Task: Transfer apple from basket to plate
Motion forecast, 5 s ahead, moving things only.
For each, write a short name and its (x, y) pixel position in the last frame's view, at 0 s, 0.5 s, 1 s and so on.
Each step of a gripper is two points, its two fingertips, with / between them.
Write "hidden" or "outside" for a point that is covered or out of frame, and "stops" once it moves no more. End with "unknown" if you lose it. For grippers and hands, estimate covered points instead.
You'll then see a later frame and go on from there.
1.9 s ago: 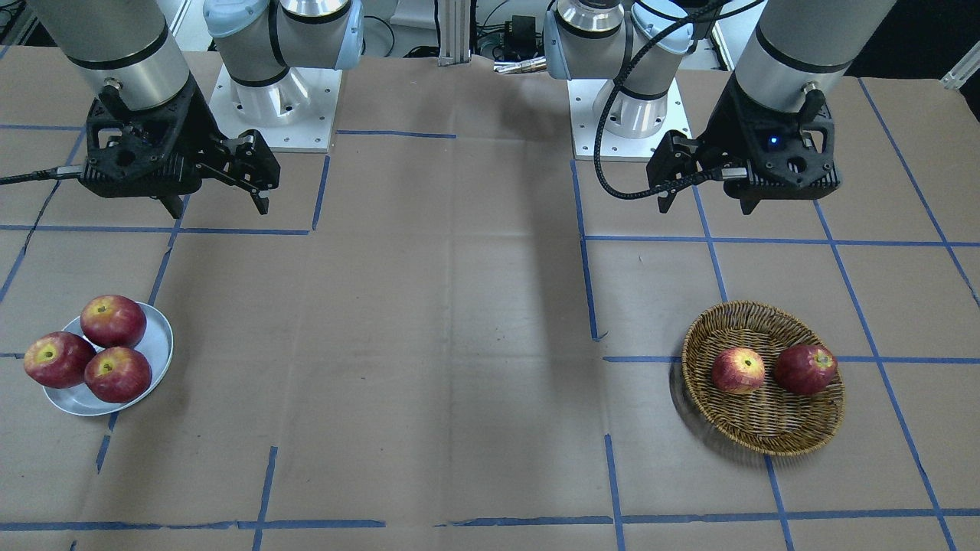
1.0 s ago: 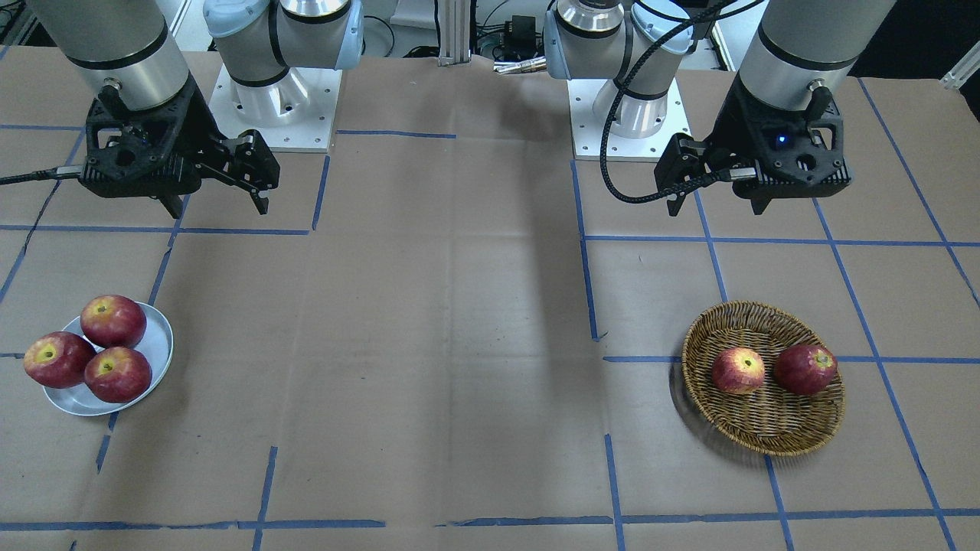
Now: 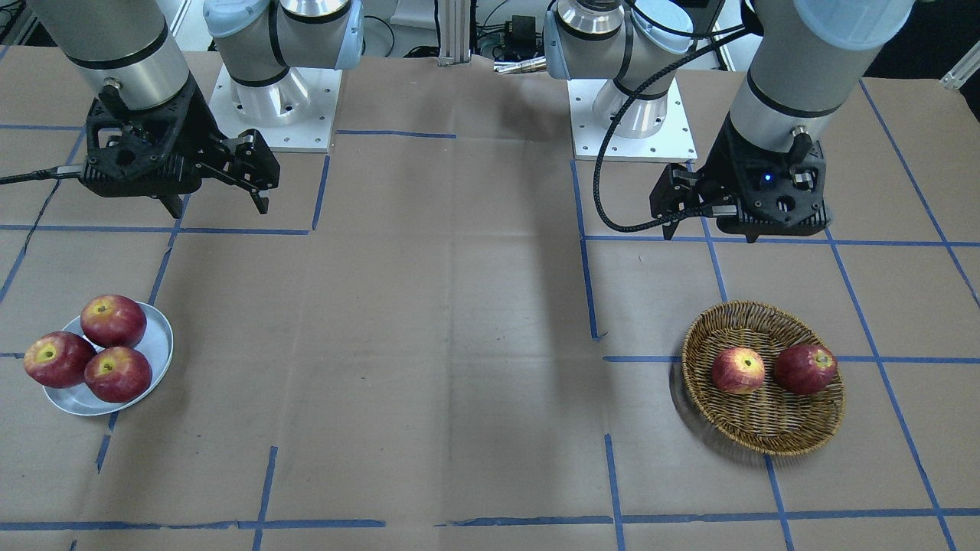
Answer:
red-yellow apple: (738, 370) (738, 370) (738, 370) (738, 370) (716, 364) (659, 348) (601, 331) (520, 336) (452, 344) (447, 350) (447, 350)
robot's left gripper: (744, 237)/(669, 234) (768, 316)/(695, 307) (801, 352)/(740, 349) (770, 365)/(715, 362) (759, 371)/(708, 368) (750, 365)/(718, 363) (633, 332)/(600, 327) (495, 333)/(464, 327) (463, 344)/(433, 338) (463, 349)/(431, 343) (480, 355)/(422, 345)

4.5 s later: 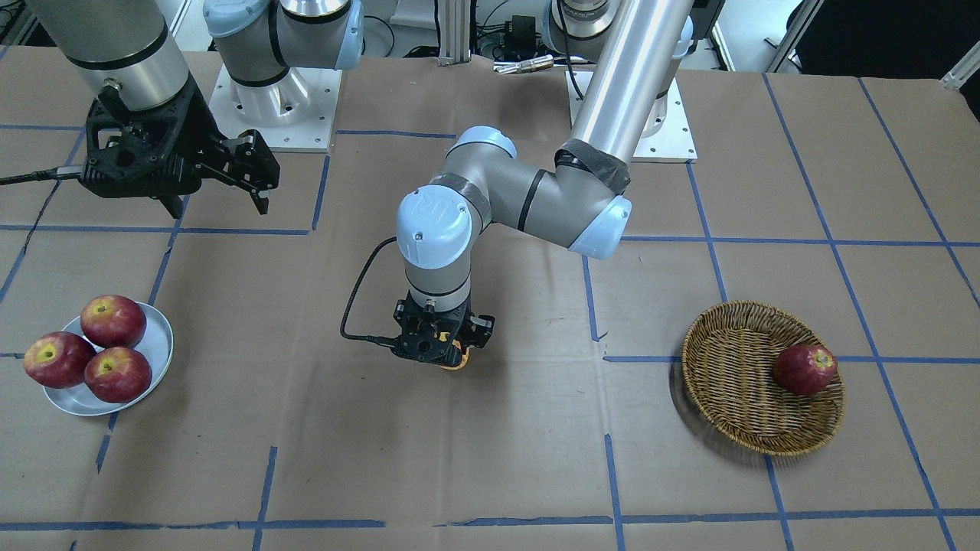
red-yellow apple: (447, 350) (447, 350) (447, 350) (447, 350) (447, 350) (447, 350) (447, 350) (447, 350) (422, 352) (370, 356) (318, 360)
robot's left gripper: (463, 349)/(431, 342) (477, 354)/(420, 344) (574, 332)/(505, 327) (699, 230)/(623, 230) (718, 205)/(642, 207) (718, 209)/(642, 211) (717, 214)/(642, 215) (716, 220)/(642, 221) (739, 219)/(662, 223) (740, 221)/(662, 226) (730, 222)/(653, 225)
robot's right gripper: (263, 208)/(185, 212) (263, 208)/(185, 212) (264, 208)/(186, 212) (289, 207)/(211, 211) (401, 248)/(331, 253) (468, 307)/(407, 310) (477, 340)/(421, 344) (474, 346)/(421, 351) (466, 350)/(427, 354) (465, 358)/(430, 361) (389, 356)/(348, 361)

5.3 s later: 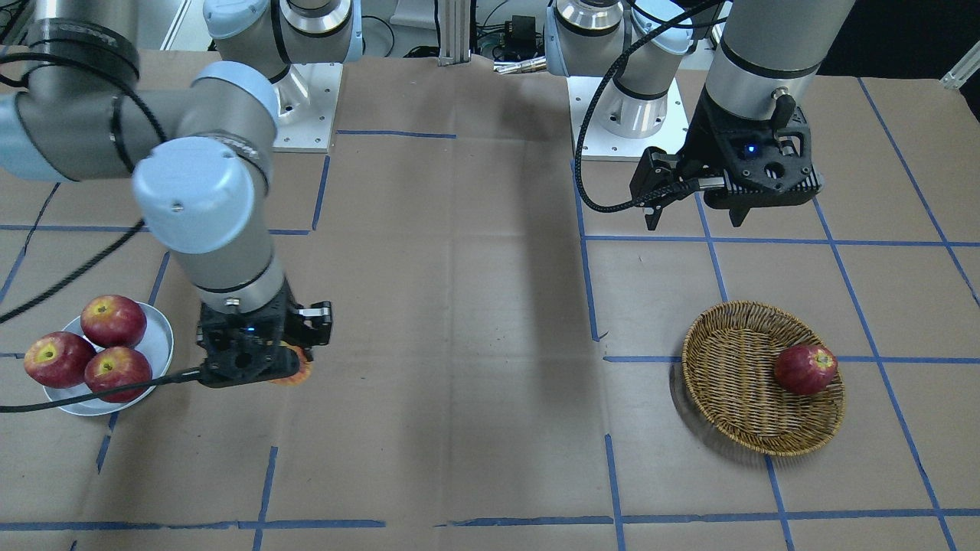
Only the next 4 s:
red-yellow apple: (288, 363) (195, 354) (102, 344) (60, 339) (69, 337) (78, 335) stops
robot's right gripper: (296, 352)/(252, 359) (142, 322)/(97, 332) (82, 329)/(39, 341) (91, 340)/(49, 353) (99, 337)/(48, 353) (98, 326)/(29, 348) (111, 290)/(34, 312) (174, 218)/(93, 232) (248, 190)/(168, 198)

